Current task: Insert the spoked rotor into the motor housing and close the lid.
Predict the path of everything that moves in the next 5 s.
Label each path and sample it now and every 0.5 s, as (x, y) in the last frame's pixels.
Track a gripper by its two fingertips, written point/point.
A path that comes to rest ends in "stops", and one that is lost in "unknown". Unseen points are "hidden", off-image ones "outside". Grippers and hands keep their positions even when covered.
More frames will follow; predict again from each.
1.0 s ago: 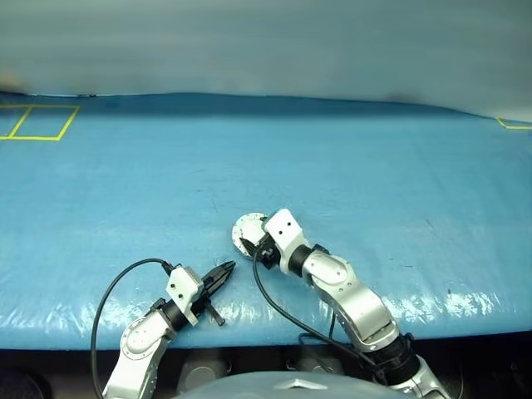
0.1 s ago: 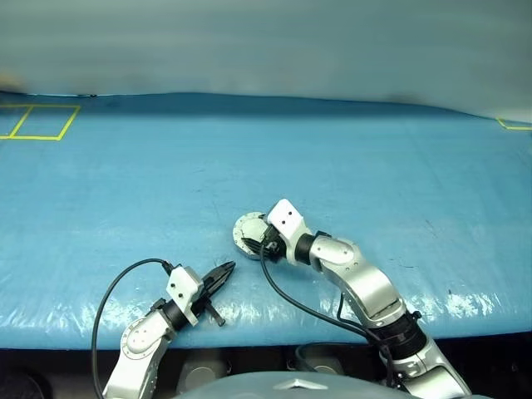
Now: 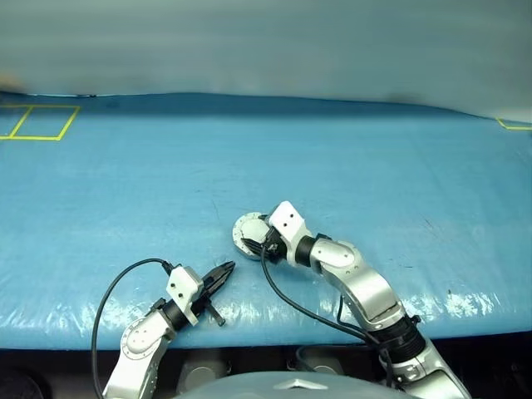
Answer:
round gray motor housing with lid: (254, 236) (253, 236) (253, 234) (257, 233) (259, 234) (259, 236) (260, 236) (262, 236) (267, 236) (268, 238) (263, 237)
left gripper: (234, 262)/(232, 268) (235, 260)/(233, 266) (235, 260)/(233, 266) (235, 261)/(233, 267) (233, 250)/(231, 256) (227, 223)/(225, 230) (240, 224)/(238, 230) (246, 229)/(244, 234) (251, 229)/(248, 234) (252, 227)/(249, 232) (247, 224)/(245, 230)
right gripper: (241, 239)/(258, 216) (240, 242)/(255, 217) (240, 242)/(253, 216) (243, 238)/(259, 215) (245, 236)/(264, 217) (246, 238)/(265, 218) (245, 238)/(265, 219) (246, 238)/(265, 219) (264, 239)/(292, 228) (277, 237)/(281, 242) (280, 239)/(282, 247)

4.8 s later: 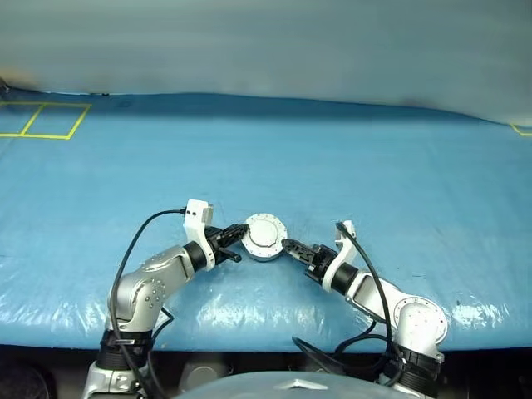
round gray motor housing with lid: (264, 237) (260, 237) (257, 237) (252, 237) (252, 232) (246, 223) (237, 213) (230, 204) (225, 199) (219, 175) (215, 173)
left gripper: (249, 225)/(246, 230) (245, 223)/(243, 229) (242, 223)/(239, 229) (237, 222)/(235, 228) (227, 213)/(226, 222) (228, 204)/(226, 217) (232, 196)/(229, 213) (234, 190)/(232, 208) (227, 188)/(227, 202) (222, 163)/(222, 177) (213, 171)/(213, 182)
right gripper: (282, 241)/(284, 248) (276, 237)/(279, 246) (271, 237)/(275, 250) (265, 238)/(270, 252) (263, 236)/(269, 249) (257, 228)/(263, 242) (249, 219)/(256, 234) (243, 212)/(249, 227) (248, 220)/(253, 232) (263, 231)/(290, 218) (263, 236)/(294, 218)

